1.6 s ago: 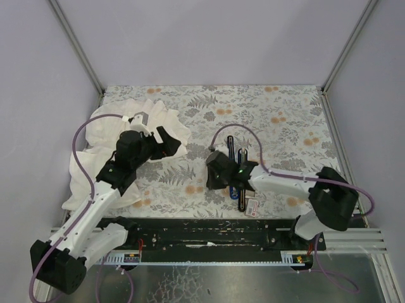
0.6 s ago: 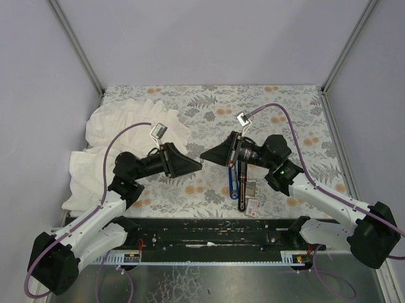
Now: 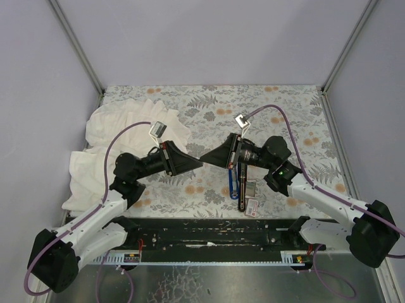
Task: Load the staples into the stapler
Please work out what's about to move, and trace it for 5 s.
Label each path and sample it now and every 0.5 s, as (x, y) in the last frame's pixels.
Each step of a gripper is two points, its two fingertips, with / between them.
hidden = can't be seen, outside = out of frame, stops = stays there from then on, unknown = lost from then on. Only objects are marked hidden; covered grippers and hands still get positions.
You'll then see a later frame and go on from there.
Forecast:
silver staple strip: (201, 161) (203, 164) hidden hidden hidden hidden (211, 199) hidden hidden hidden hidden
robot's left gripper: (204, 161)/(204, 162) (204, 161)/(204, 161) (206, 182)/(208, 182) (207, 193)/(209, 193) (207, 199)/(211, 199) (211, 201)/(218, 201) (173, 156)/(190, 151) (154, 141)/(172, 136) stops
robot's right gripper: (200, 157)/(201, 157) (202, 159)/(203, 157) (214, 161)/(226, 156) (225, 166)/(242, 160) (227, 168)/(245, 163) (227, 169)/(245, 165) (218, 192)/(232, 186) (209, 198)/(218, 192) (209, 198)/(214, 195) (211, 196)/(212, 195) (231, 170)/(232, 170)

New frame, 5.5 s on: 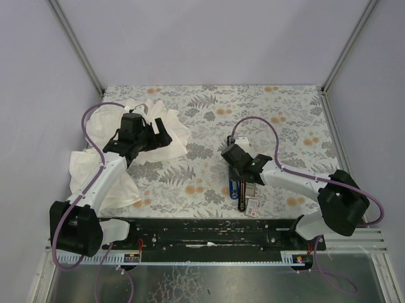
robot's right gripper: (233, 174)/(234, 174) (234, 175)/(235, 175) (234, 176)/(235, 176) (234, 175)/(235, 175) (234, 174)/(235, 174) (231, 173)/(237, 173) (240, 163)/(252, 163) (250, 183)/(256, 182) (247, 184)/(252, 183) (247, 186)/(251, 185) (246, 190)/(250, 189)

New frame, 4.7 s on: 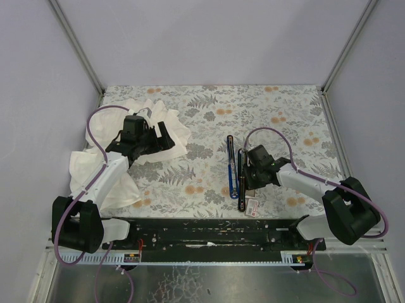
silver staple strip: hidden hidden hidden hidden (224, 161) (217, 158) (217, 158) (217, 158) (211, 167) hidden hidden
robot's left gripper: (157, 147)/(174, 143) (157, 147)/(174, 143) (157, 147)/(174, 142) (167, 148)/(183, 145) (211, 166)/(218, 166) (219, 162)/(220, 162) (220, 162)/(220, 163) (220, 162)/(220, 162) (213, 168)/(214, 168) (205, 192)/(207, 191) (207, 198)/(209, 198)
robot's right gripper: (247, 188)/(250, 187) (246, 190)/(251, 189) (249, 188)/(249, 188) (245, 181)/(245, 181) (223, 160)/(223, 160) (217, 158)/(217, 158) (217, 159)/(217, 159) (217, 158)/(217, 158) (221, 162)/(225, 160) (229, 170)/(237, 169) (232, 175)/(240, 173)

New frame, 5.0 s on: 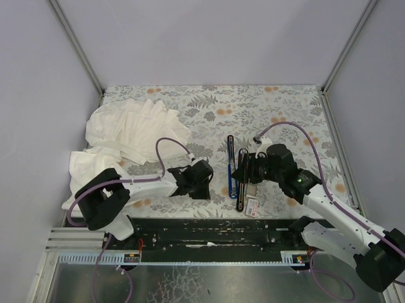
robot's left gripper: (207, 198)/(209, 197) (208, 198)/(218, 198) (168, 151)/(185, 146) (153, 139)/(171, 135) (152, 139)/(170, 135) stops
robot's right gripper: (232, 175)/(240, 173) (233, 180)/(242, 178) (216, 189)/(226, 186) (210, 195)/(218, 192) (207, 195)/(214, 192) (209, 193)/(211, 192) (234, 161)/(237, 161) (245, 162)/(247, 162) stops

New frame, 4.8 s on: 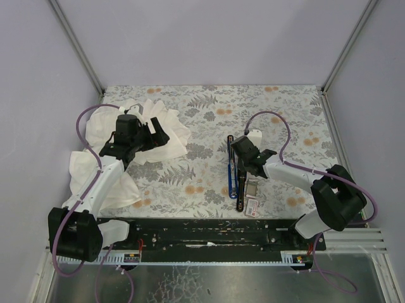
robot's right gripper: (243, 163)/(246, 163) (243, 163)/(246, 163) (243, 163)/(245, 164) (239, 165)/(250, 166) (247, 173)/(255, 173) (250, 184)/(256, 182) (252, 184)/(256, 183) (251, 182)/(254, 181) (250, 180)/(252, 180) (253, 179)/(253, 179) (252, 182)/(256, 181)

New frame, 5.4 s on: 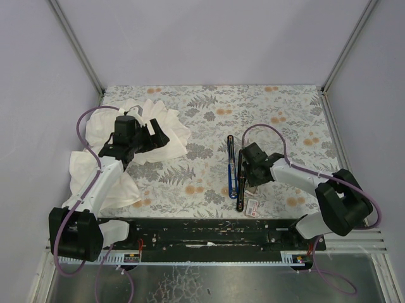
silver staple strip: hidden hidden hidden hidden (220, 156) (212, 153) (211, 157) (211, 160) (211, 161) (211, 165) (209, 175)
robot's left gripper: (151, 143)/(168, 138) (151, 143)/(168, 138) (151, 143)/(168, 138) (164, 148)/(179, 145) (202, 159)/(211, 161) (214, 164)/(217, 165) (210, 154)/(211, 156) (211, 154)/(212, 155) (212, 155)/(213, 155) (211, 156)/(212, 156) (208, 166)/(210, 166)
robot's right gripper: (252, 184)/(257, 183) (249, 182)/(254, 180) (250, 180)/(252, 179) (245, 171)/(247, 170) (218, 156)/(220, 156) (211, 154)/(212, 153) (212, 160)/(212, 160) (212, 162)/(212, 161) (212, 162)/(212, 162) (212, 163)/(214, 161) (221, 164)/(232, 161)

